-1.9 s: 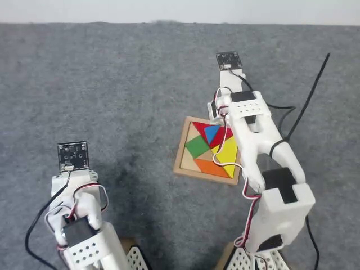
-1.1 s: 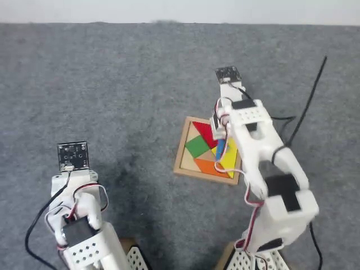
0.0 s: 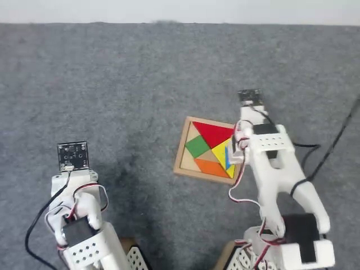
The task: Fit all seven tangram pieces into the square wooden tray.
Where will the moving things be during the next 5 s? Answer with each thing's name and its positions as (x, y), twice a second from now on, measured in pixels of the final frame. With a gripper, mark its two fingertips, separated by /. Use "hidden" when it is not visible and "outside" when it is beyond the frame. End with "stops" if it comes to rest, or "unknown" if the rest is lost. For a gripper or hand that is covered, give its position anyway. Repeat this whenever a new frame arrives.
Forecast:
small light blue triangle: (230, 157) (222, 156) (214, 154) (208, 148) (206, 145) (203, 143) (199, 140) (196, 137) (194, 135) (192, 133) (192, 133)
right gripper: (235, 157)/(240, 156) (224, 154)/(229, 153) (214, 152)/(219, 150) (204, 145)/(209, 143) (198, 136)/(203, 134) (197, 137)/(202, 135) (197, 140)/(202, 139) (195, 140)/(200, 139) (192, 138)/(197, 136) (190, 135)/(195, 133) (216, 135)/(223, 132)

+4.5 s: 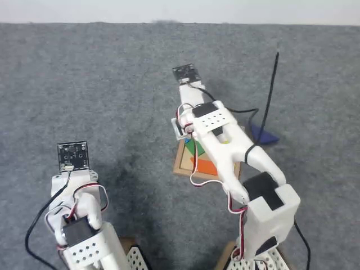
purple triangle: (262, 136) (262, 136) (262, 136) (262, 136) (262, 136) hidden (267, 133) hidden hidden hidden (192, 150)
right gripper: (190, 135)/(195, 133) (216, 135)/(223, 132) (243, 134)/(251, 131) (257, 138)/(267, 133) (258, 141)/(269, 133) (258, 140)/(267, 132) (260, 139)/(269, 131) (233, 146)/(237, 136) (210, 151)/(210, 140) (204, 152)/(202, 141) (198, 153)/(193, 142)

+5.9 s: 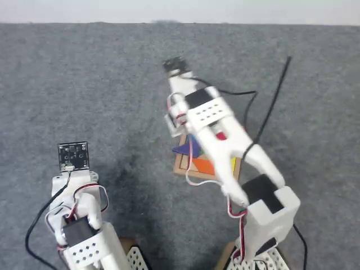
purple triangle: (188, 148) (188, 148) (188, 153) (188, 156) (188, 158) (188, 160) stops
right gripper: (183, 131)/(190, 128) (194, 136)/(199, 134) (198, 149)/(203, 147) (196, 159)/(201, 156) (192, 160)/(197, 157) (192, 161)/(197, 158) (192, 162)/(197, 159) (191, 163)/(196, 160) (190, 164)/(195, 161) (192, 165)/(197, 162) (193, 168)/(199, 164)

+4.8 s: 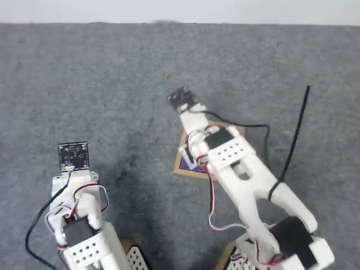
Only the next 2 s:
right gripper: (195, 165)/(200, 161) (192, 172)/(197, 168) (221, 176)/(226, 173) (250, 180)/(256, 179) (274, 183)/(280, 183)

